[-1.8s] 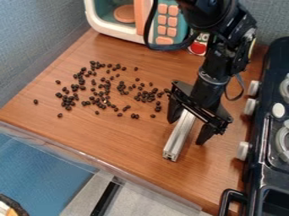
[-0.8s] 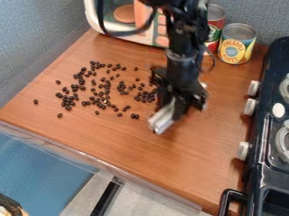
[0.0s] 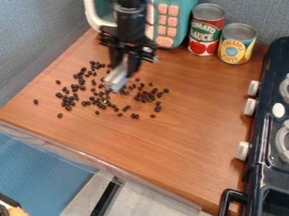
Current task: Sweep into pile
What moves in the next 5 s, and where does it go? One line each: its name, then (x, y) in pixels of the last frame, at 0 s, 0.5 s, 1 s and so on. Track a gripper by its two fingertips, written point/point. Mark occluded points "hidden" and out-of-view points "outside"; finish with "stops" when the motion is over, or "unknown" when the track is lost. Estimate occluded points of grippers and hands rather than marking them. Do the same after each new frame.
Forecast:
silver aluminum bar: (131, 60) (83, 74) (71, 72) (58, 69) (53, 70) (50, 72) (47, 74) (48, 75) (50, 76) (59, 78) (78, 80)
black robot gripper: (114, 71)/(131, 76) (72, 78)/(86, 84) (59, 77)/(71, 83) (46, 75)/(57, 81) (40, 76)/(52, 82) (37, 77)/(49, 84) (34, 78)/(46, 85) (34, 79)/(47, 86) (37, 80)/(49, 87) (45, 82)/(58, 89) (64, 84)/(78, 92)

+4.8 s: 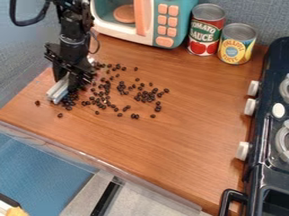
silver aluminum bar: (72, 79) (88, 82) (103, 86) (118, 90) (132, 95) (142, 99) (144, 98) (118, 82) (80, 62) (70, 58) (67, 61)
black beans: (108, 91) (112, 92) (120, 95) (130, 99) (141, 104) (149, 108) (156, 111) (159, 112) stops
black robot gripper: (58, 83)/(71, 92) (74, 85)/(88, 94) (90, 89)/(104, 97) (105, 94)/(119, 101) (119, 100)/(133, 107) (130, 104)/(145, 111) (132, 104)/(147, 111) (106, 90)/(122, 96) (68, 69)/(86, 73) (58, 66)/(75, 70) (55, 68)/(70, 73)

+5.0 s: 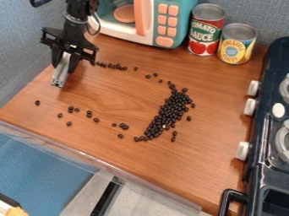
silver aluminum bar: (67, 61) (66, 61) (67, 61) (77, 64) (95, 64) (111, 67) (125, 73) (138, 82) (151, 90) (156, 88) (136, 61)
black beans: (159, 112) (159, 112) (159, 112) (159, 112) (159, 112) (160, 112) (161, 113) (162, 113) (164, 114) (167, 114) (168, 114)
black robot gripper: (55, 68)/(70, 73) (53, 68)/(68, 74) (54, 67)/(67, 74) (64, 67)/(77, 75) (82, 66)/(93, 74) (97, 69)/(107, 78) (112, 74)/(121, 84) (124, 82)/(134, 92) (137, 91)/(146, 101) (142, 89)/(151, 100) (121, 64)/(133, 74)

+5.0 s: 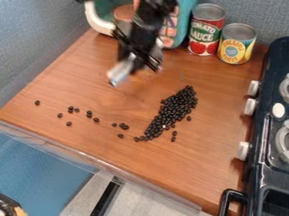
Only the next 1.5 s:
silver aluminum bar: (136, 61) (85, 53) (38, 60) (32, 80)
black robot gripper: (121, 64)/(133, 74) (71, 58)/(84, 67) (24, 64)/(37, 72) (18, 84)/(30, 93)

